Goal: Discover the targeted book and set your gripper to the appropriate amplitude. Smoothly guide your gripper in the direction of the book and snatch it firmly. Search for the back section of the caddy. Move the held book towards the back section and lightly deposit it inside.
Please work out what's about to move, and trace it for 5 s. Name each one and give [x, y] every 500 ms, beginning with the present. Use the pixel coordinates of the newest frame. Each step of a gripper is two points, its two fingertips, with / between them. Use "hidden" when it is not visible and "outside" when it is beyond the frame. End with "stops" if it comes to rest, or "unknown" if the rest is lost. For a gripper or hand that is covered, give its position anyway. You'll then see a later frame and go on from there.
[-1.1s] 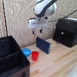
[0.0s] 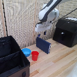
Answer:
dark blue book: [43, 45] [43, 45] [43, 45] [43, 45] [42, 45] [42, 41] [42, 34] [42, 30] [41, 27] [40, 26] [36, 22]
gripper: [45, 34]/[40, 36] [45, 38]/[40, 40] [46, 41]/[41, 43] [46, 42]/[41, 44] [43, 43]/[42, 43] [42, 39]/[40, 39] [43, 32]/[42, 32] [45, 26]/[43, 26] [44, 25]/[43, 24] [43, 24]/[41, 23] [40, 20]/[38, 20]

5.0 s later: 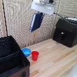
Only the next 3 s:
dark blue book: [36, 22] [28, 23] [20, 23] [13, 26] [6, 33] [3, 44] [4, 57]
gripper: [40, 20]/[38, 20] [33, 18]/[31, 18] [25, 19]/[23, 18] [18, 22]/[16, 20] [10, 30]/[8, 28] [5, 39]/[3, 38] [5, 45]/[4, 43]

